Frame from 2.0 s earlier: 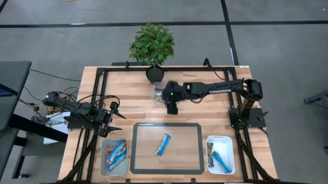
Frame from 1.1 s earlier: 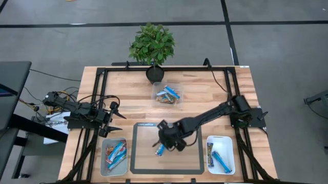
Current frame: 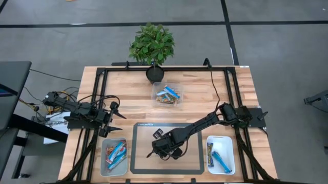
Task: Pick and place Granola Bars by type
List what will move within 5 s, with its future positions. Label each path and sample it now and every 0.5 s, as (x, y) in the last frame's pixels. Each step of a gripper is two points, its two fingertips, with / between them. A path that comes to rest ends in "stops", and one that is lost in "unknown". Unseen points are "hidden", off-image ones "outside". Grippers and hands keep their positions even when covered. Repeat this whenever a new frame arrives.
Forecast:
blue wrapped granola bar: hidden hidden (203, 137) (210, 142) (220, 148) stops
robot's right gripper: (164, 146)/(162, 144) (169, 140)/(169, 139) (194, 137)/(194, 136) (209, 142)/(210, 141) (219, 149)/(220, 148) (217, 153)/(220, 150) (202, 158)/(203, 152) (194, 134)/(191, 127) (198, 122)/(196, 115) (201, 119)/(201, 113) (205, 118)/(204, 112)

